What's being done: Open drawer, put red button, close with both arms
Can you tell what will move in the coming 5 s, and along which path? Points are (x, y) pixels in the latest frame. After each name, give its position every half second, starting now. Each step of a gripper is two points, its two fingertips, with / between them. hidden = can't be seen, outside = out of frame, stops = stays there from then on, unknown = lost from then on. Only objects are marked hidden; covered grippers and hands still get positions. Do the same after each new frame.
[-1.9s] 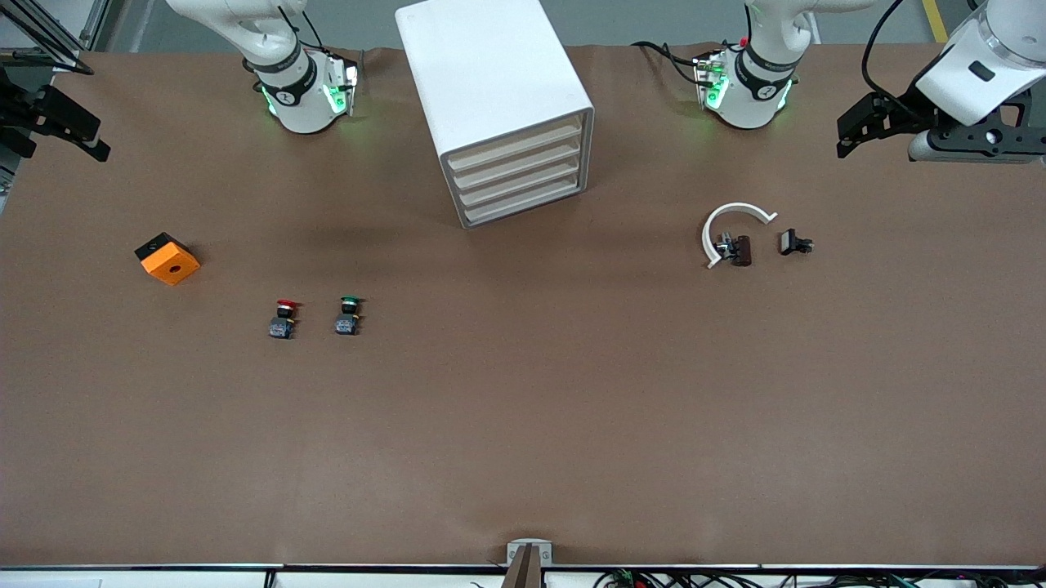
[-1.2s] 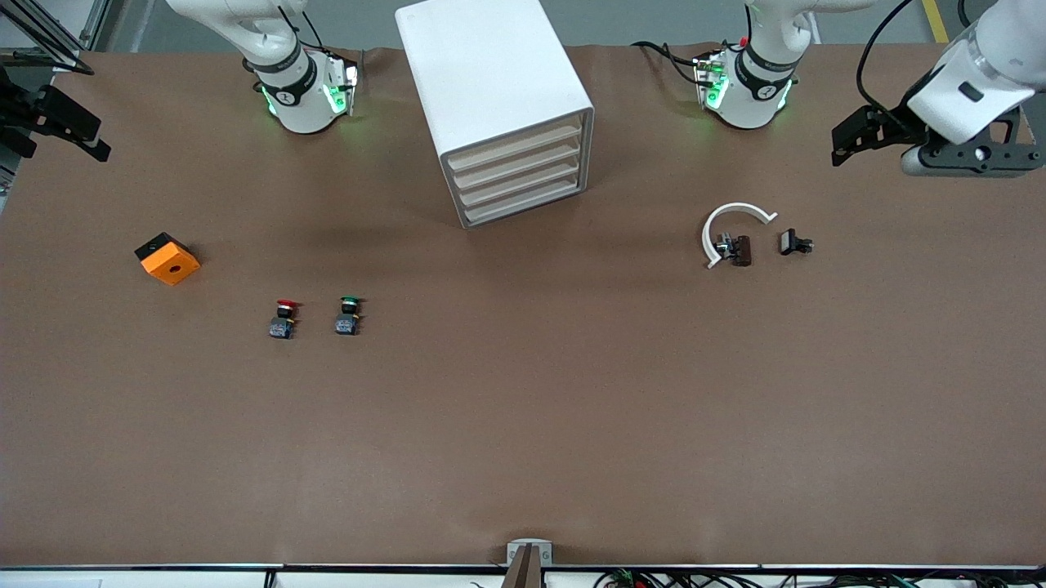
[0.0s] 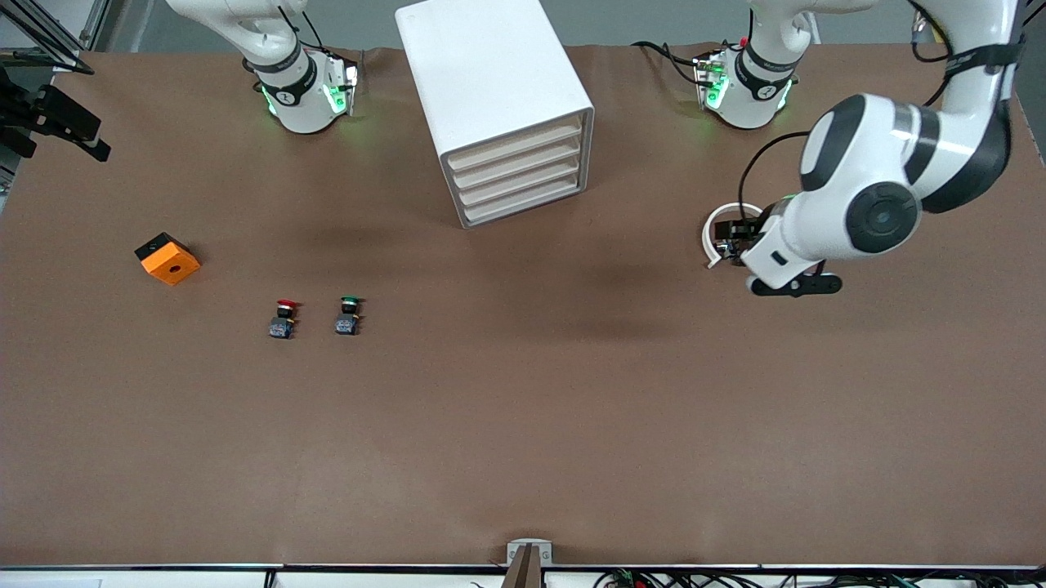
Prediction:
robot's left gripper: (726, 231)/(778, 229) (668, 254)/(716, 241) (606, 263)/(643, 234) (586, 267)/(609, 227) (577, 234)/(590, 195) (577, 210)/(584, 177) (566, 187)/(571, 159) (565, 166)/(568, 149) (563, 157)/(565, 143) stops
robot's right gripper: (36, 152)/(105, 155) (36, 152)/(105, 155) (36, 152)/(105, 155) (36, 152)/(105, 155) (36, 152)/(105, 155) (37, 152)/(106, 155) (40, 152)/(109, 155) (40, 152)/(109, 155) (40, 152)/(110, 155) (32, 153)/(103, 156) (64, 196)/(128, 200)

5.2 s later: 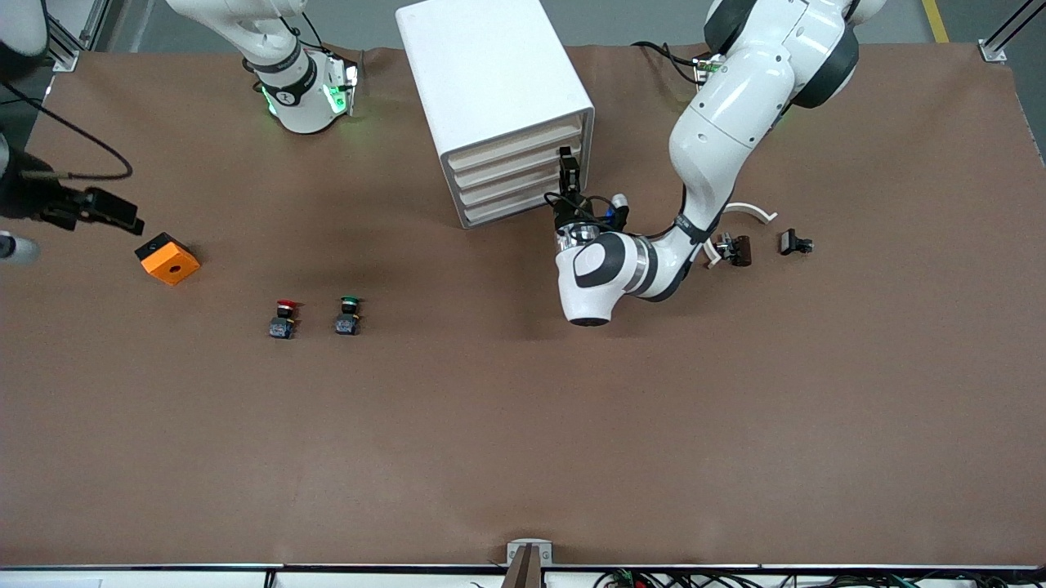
red push button: (284, 320) (284, 320) (284, 320) (284, 320) (284, 320) (281, 319) (276, 317) (273, 308) (306, 259) (431, 184) (512, 162)
white drawer: (500, 124) (507, 138) (514, 152) (521, 170) (525, 179) (527, 184) stops
robot's left gripper: (563, 151)/(563, 147) (567, 160)/(567, 156) (576, 178)/(577, 173) (586, 195)/(587, 190) (591, 203)/(592, 199) (596, 211)/(597, 206) (599, 219)/(601, 209) (603, 234)/(608, 207) (610, 227)/(617, 201) (631, 225)/(642, 198) (655, 228)/(683, 195)
robot's right gripper: (76, 225)/(138, 229) (101, 271)/(159, 274) (168, 312)/(217, 319) (217, 329)/(261, 335) (252, 328)/(293, 335) (259, 323)/(298, 331) (274, 321)/(291, 324) (258, 312)/(276, 317) (292, 260)/(311, 272) (434, 177)/(451, 194) (507, 157)/(518, 177)

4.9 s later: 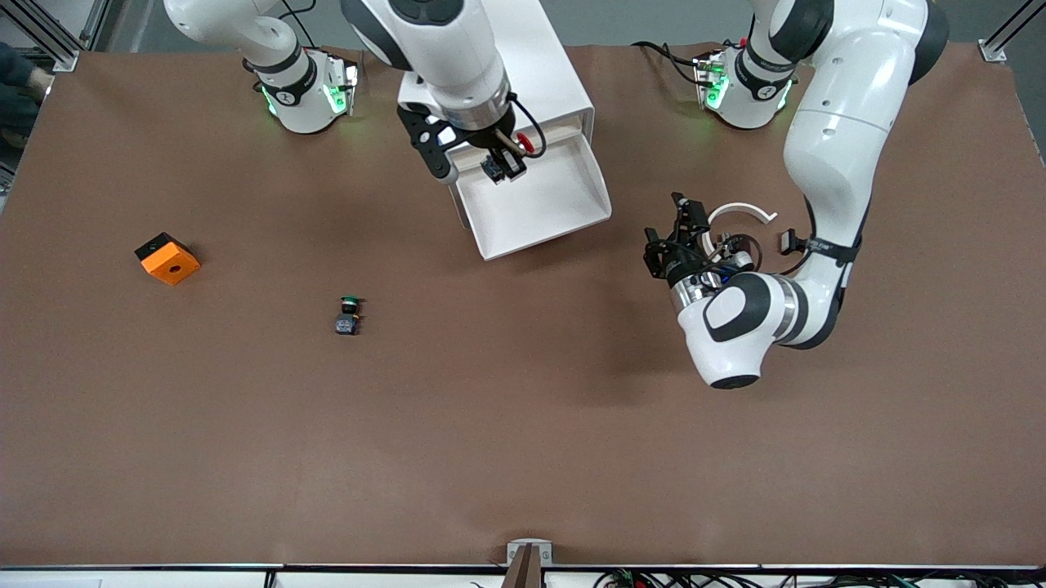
red push button: (508, 157) (530, 185) (548, 194) (556, 191) (561, 198) (563, 206) (562, 207) (562, 207) hidden hidden hidden
robot's left gripper: (650, 226)/(675, 194) (652, 252)/(689, 221) (656, 292)/(696, 265) (653, 310)/(698, 289) (644, 317)/(690, 298) (640, 323)/(685, 305) (638, 323)/(684, 305) (588, 311)/(634, 299) (551, 285)/(596, 273) (534, 266)/(579, 255) (522, 251)/(566, 241)
robot's right gripper: (501, 156)/(513, 175) (525, 179)/(530, 199) (543, 190)/(545, 210) (554, 186)/(556, 205) (557, 192)/(558, 210) (560, 194)/(561, 222) (538, 191)/(546, 236) (460, 228)/(484, 273) (310, 281)/(353, 313) (176, 313)/(229, 327) (67, 280)/(122, 288)

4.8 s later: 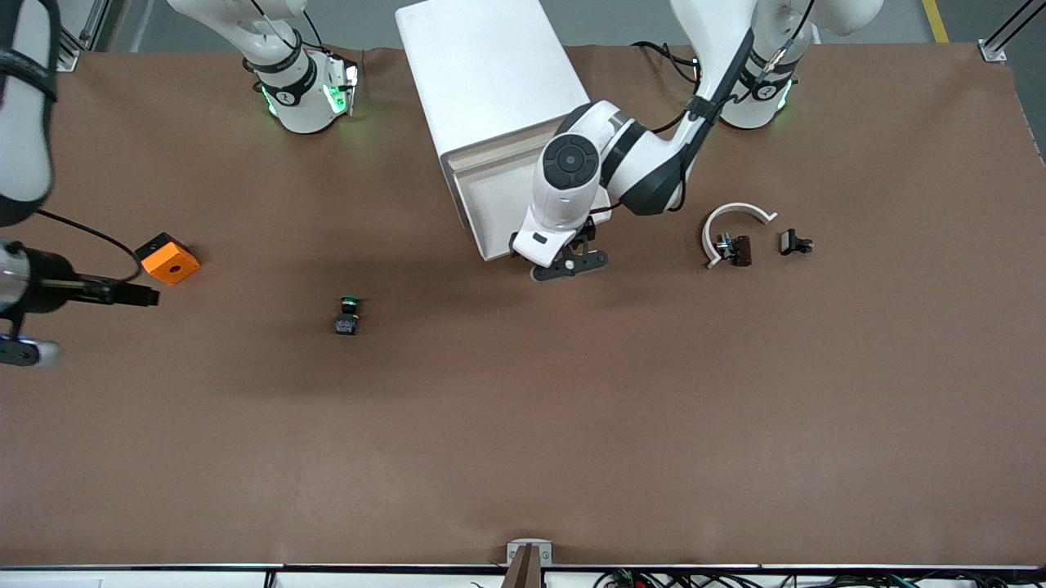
red push button: hidden (559, 199) (552, 186) hidden hidden hidden hidden hidden (536, 150) stops
white drawer: (529, 191) (523, 181) (518, 171) (510, 151) (504, 135) (501, 127) stops
robot's left gripper: (526, 254)/(569, 244) (518, 246)/(561, 236) (510, 239)/(553, 227) (490, 214)/(532, 202) (480, 204)/(520, 190) (476, 200)/(515, 184) (477, 200)/(515, 182) (478, 213)/(515, 194) (517, 248)/(560, 229) (617, 239)/(670, 224) (757, 204)/(812, 203)
robot's right gripper: (97, 289)/(153, 297) (34, 272)/(93, 280) (18, 261)/(81, 264) outside/(65, 220) outside/(61, 203) outside/(37, 194) outside/(42, 195) outside/(44, 197) outside/(30, 198) stops

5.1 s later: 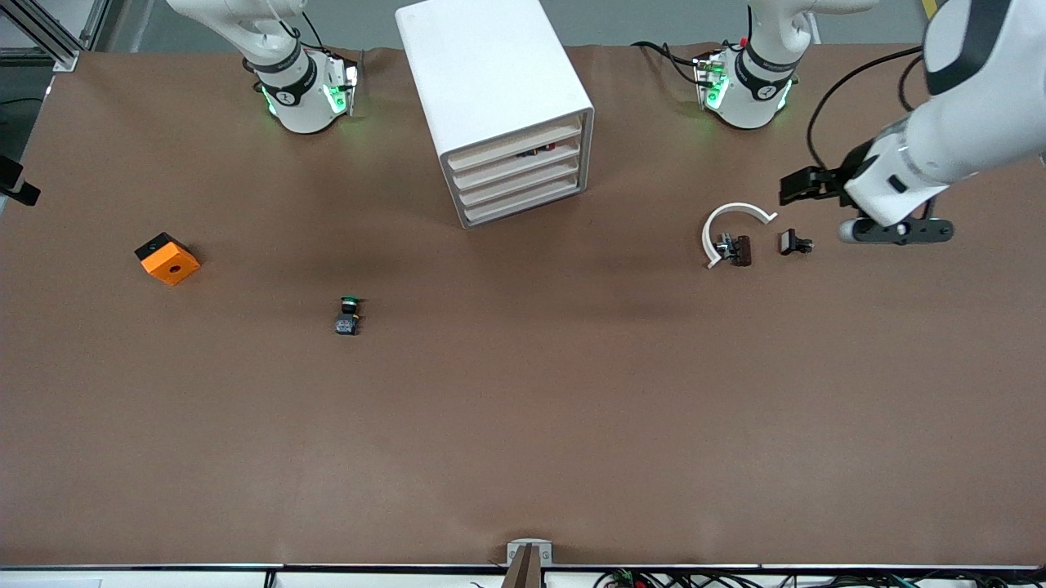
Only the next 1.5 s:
robot's left gripper: (784, 200)/(839, 201) (825, 204)/(883, 208) (846, 185)/(910, 190) (850, 176)/(916, 181)
robot's right gripper: outside/(33, 198) outside/(36, 196) outside/(47, 178) outside/(57, 174)

